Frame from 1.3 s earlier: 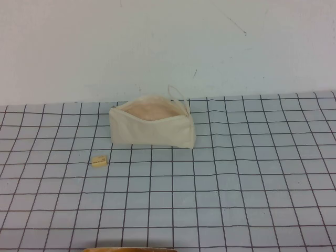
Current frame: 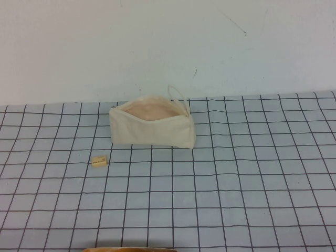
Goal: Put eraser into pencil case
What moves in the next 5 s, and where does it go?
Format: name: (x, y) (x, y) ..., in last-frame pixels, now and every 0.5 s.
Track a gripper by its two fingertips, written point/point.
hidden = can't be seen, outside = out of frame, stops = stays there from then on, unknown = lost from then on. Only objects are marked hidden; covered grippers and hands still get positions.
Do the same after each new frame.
small yellow eraser: (99, 161) (99, 161) (99, 161) (99, 161) (99, 161) (99, 161) (99, 161) (99, 161) (99, 157) (98, 153) (124, 136)
robot's left gripper: outside outside outside (19, 228)/(19, 228) (56, 161)/(56, 161) (81, 152)/(81, 152) (87, 157)/(112, 160) (92, 162)/(112, 163) (88, 162)/(106, 164) (94, 164)/(98, 165) (141, 77)/(145, 78)

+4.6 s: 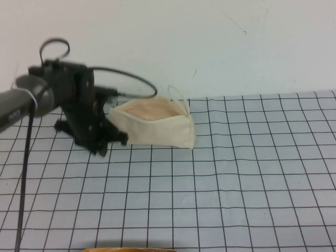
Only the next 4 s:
small yellow eraser: (98, 152) (130, 132) (155, 116) hidden hidden hidden hidden hidden hidden
robot's left gripper: (97, 153)/(101, 154) (143, 81)/(147, 82) (137, 106)/(157, 111) (119, 98)/(119, 98) (34, 152)/(34, 152) outside outside outside outside

